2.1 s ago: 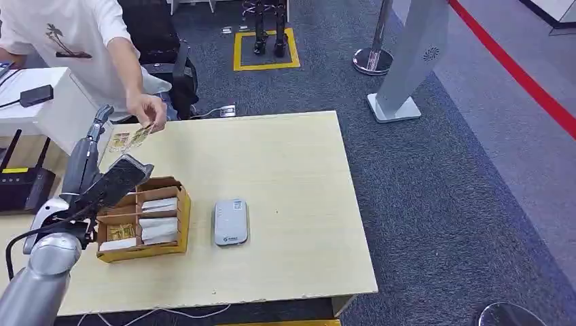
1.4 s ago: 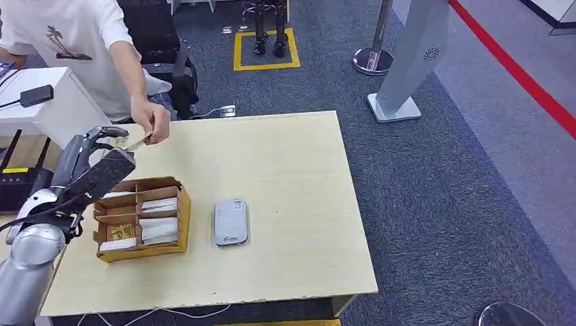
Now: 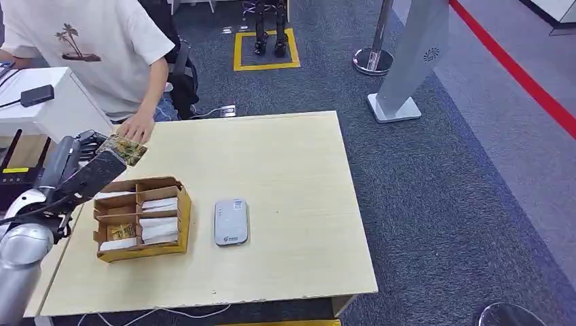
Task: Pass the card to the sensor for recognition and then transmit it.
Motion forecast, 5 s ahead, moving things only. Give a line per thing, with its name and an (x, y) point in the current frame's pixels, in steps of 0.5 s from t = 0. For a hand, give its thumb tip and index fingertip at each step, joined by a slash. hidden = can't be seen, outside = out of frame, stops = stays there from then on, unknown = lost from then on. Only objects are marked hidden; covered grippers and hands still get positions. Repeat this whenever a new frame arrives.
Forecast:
yellow patterned card: (124, 150) (181, 148) (218, 176) (221, 199) (217, 219) (217, 223) (208, 209) (192, 185) (150, 163) (101, 142) (98, 137)
yellow divided cardboard box: (142, 219) (142, 219) (142, 219) (142, 219) (142, 219) (140, 218) (132, 218) (117, 218) stops
robot hand: (107, 148)/(111, 140) (166, 147)/(170, 138) (205, 174)/(211, 166) (209, 197)/(216, 189) (205, 217)/(212, 209) (206, 220)/(213, 212) (195, 207)/(201, 199) (177, 184)/(181, 176) (133, 164)/(136, 156) (83, 145)/(85, 138) (78, 143)/(83, 133)
human hand: (120, 131)/(120, 144) (113, 133)/(111, 146) (110, 132)/(111, 147) (111, 132)/(112, 147) (110, 131)/(112, 146) (135, 157)/(155, 174) (143, 176)/(172, 186) (128, 178)/(153, 176) (122, 163)/(135, 164) (119, 143)/(116, 152) (117, 133)/(115, 144)

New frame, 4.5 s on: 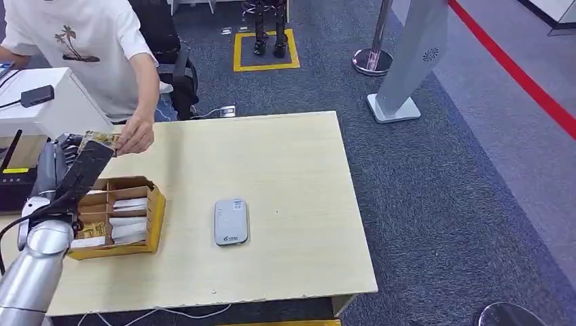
yellow patterned card: (101, 142) (98, 137) (118, 137) (115, 141) stops
robot hand: (83, 145)/(85, 138) (78, 143)/(83, 133) (62, 143)/(51, 113) (80, 175)/(53, 104) (89, 211)/(77, 147) (76, 249)/(73, 185) (79, 266)/(76, 202) (98, 261)/(91, 200) (103, 265)/(100, 203) (97, 273)/(98, 210) (97, 271)/(97, 209)
human hand: (119, 143)/(116, 152) (117, 133)/(115, 144) (115, 125)/(123, 133) (114, 132)/(118, 139) (118, 131)/(120, 139) (118, 131)/(122, 138) (121, 128)/(124, 135) (121, 124)/(124, 133) stops

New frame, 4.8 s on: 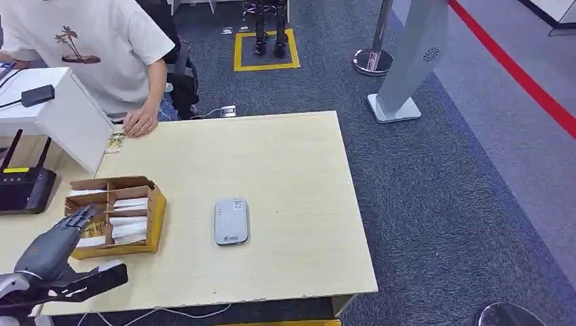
robot hand: (96, 271)/(96, 209) (98, 270)/(98, 210) (100, 273)/(102, 214) (103, 277)/(108, 218) (105, 277)/(110, 219) (108, 271)/(110, 214) (120, 259)/(120, 202) (124, 257)/(126, 202) (117, 257)/(119, 202) (109, 257)/(112, 203) (108, 254)/(110, 219)

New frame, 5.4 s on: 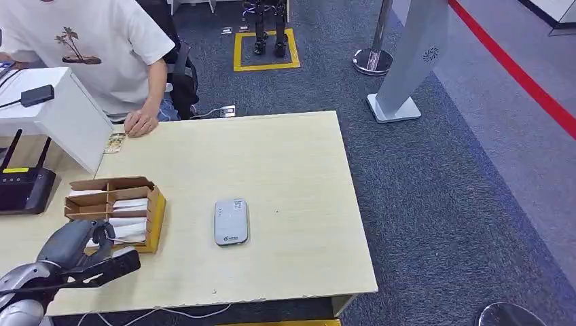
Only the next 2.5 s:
yellow patterned card: (124, 241) (123, 234) (95, 154) (93, 137) (91, 121) (89, 111)
robot hand: (110, 250)/(112, 240) (112, 242)/(116, 231) (80, 162)/(83, 153) (77, 144)/(79, 135) (73, 127)/(76, 117) (71, 116)/(74, 106)
human hand: (124, 124)/(126, 134) (125, 124)/(127, 134) (121, 122)/(124, 130) (112, 115)/(113, 124) (103, 109)/(101, 119) (98, 105)/(95, 116)

